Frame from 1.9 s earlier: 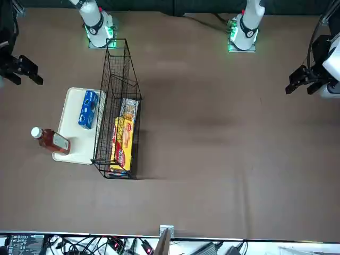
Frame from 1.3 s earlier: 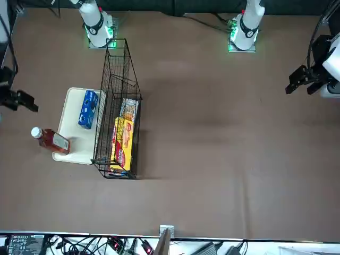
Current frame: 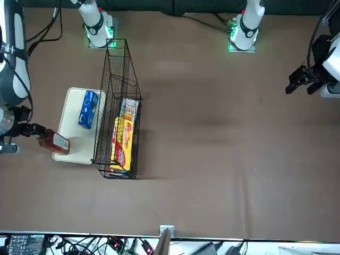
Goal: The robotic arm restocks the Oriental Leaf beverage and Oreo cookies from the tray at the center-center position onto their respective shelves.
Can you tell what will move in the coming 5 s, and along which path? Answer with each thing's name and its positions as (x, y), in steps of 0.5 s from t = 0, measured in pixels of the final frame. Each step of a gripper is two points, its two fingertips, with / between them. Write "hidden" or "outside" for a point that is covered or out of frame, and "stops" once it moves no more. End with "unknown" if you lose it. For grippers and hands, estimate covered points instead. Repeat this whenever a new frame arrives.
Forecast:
brown tea bottle with white cap: (52, 141) (52, 141) (52, 141) (54, 137) (54, 129) (54, 110) (63, 92) (78, 89) (90, 91) (100, 91) (109, 95)
left gripper: (47, 133)/(39, 136) (53, 134)/(42, 138) (54, 134)/(45, 138) (52, 132)/(44, 134) (45, 122)/(38, 125) (41, 100)/(35, 104) (45, 81)/(41, 86) (61, 79)/(58, 85) (76, 81)/(72, 87) (87, 82)/(84, 88) (97, 85)/(94, 91)

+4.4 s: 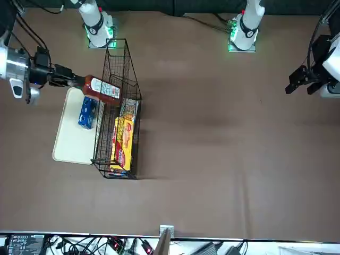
brown tea bottle with white cap: (98, 90) (108, 94) (114, 97) stops
left gripper: (85, 81)/(82, 87) (95, 85)/(93, 90) (102, 87)/(100, 92) (104, 88)/(100, 94) (100, 89)/(93, 94) (94, 91)/(86, 96) (84, 98)/(75, 101) (81, 106)/(72, 107) (84, 112)/(75, 111) (87, 113)/(77, 113) (89, 113)/(80, 112)

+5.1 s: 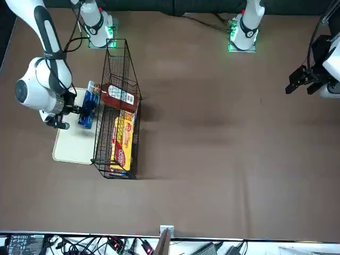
blue Oreo cookie box: (88, 109) (89, 109) (90, 109) (88, 108) (80, 107) (60, 93) (49, 69) (66, 62) (83, 71) (98, 83) (113, 99)
left gripper: (90, 113)/(80, 112) (94, 114)/(83, 113) (95, 113)/(84, 112) (93, 111)/(83, 110) (86, 110)/(75, 109) (67, 95)/(55, 93) (57, 72)/(45, 67) (74, 65)/(61, 60) (90, 73)/(77, 69) (105, 85)/(92, 83) (110, 93)/(93, 94)

